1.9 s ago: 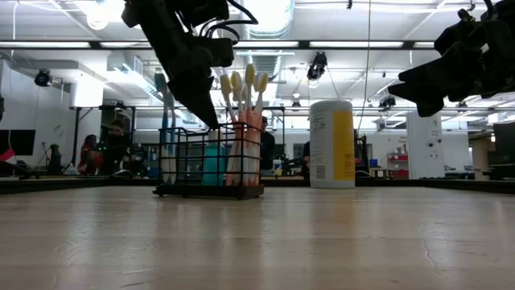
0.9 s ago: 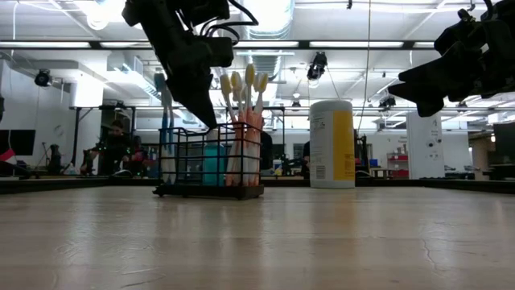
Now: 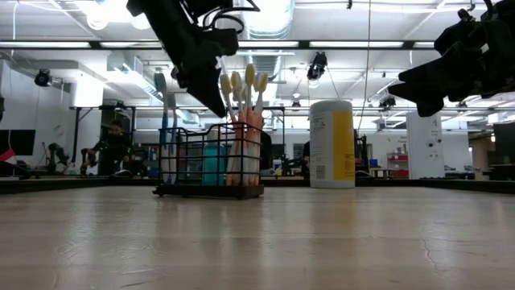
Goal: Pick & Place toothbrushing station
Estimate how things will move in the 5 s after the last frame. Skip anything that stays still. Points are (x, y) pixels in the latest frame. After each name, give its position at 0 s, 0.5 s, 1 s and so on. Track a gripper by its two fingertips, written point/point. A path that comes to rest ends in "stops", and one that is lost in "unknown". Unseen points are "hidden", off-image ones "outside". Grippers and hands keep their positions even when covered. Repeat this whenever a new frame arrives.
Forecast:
robot's left gripper: (218, 110)/(218, 110) (225, 63)/(225, 62) (226, 4)/(227, 3) outside outside (115, 7)/(114, 6) (119, 60)/(118, 60) stops

